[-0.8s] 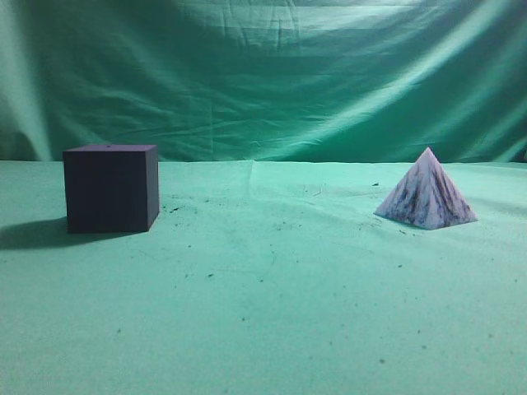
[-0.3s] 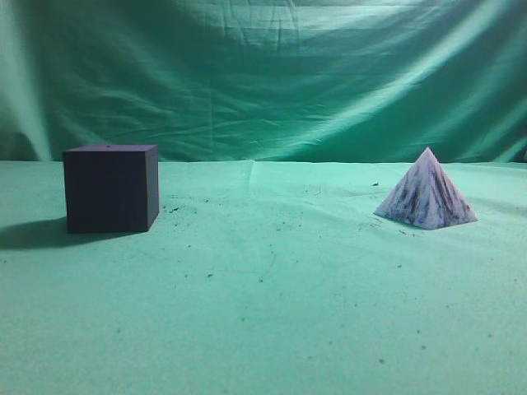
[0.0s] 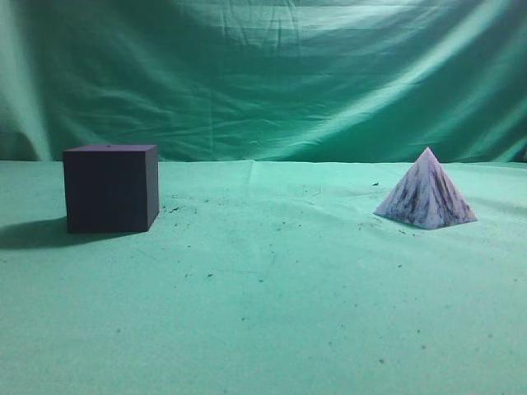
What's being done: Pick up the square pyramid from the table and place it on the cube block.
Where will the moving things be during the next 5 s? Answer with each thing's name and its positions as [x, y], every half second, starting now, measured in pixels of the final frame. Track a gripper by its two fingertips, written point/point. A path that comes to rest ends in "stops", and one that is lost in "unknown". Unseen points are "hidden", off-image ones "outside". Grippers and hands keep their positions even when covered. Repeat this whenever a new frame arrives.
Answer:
marbled white square pyramid: [427, 196] [427, 196] [427, 196] [427, 196] [427, 196] [424, 196] [421, 196] [434, 193] [330, 39] [122, 48] [111, 96]
black robot gripper: outside outside outside outside [469, 67]/[502, 72] [441, 138]/[485, 135] [413, 209]/[468, 198] [424, 215]/[475, 204] [317, 59]/[369, 55] [104, 65]/[170, 67] [89, 110]/[157, 107]

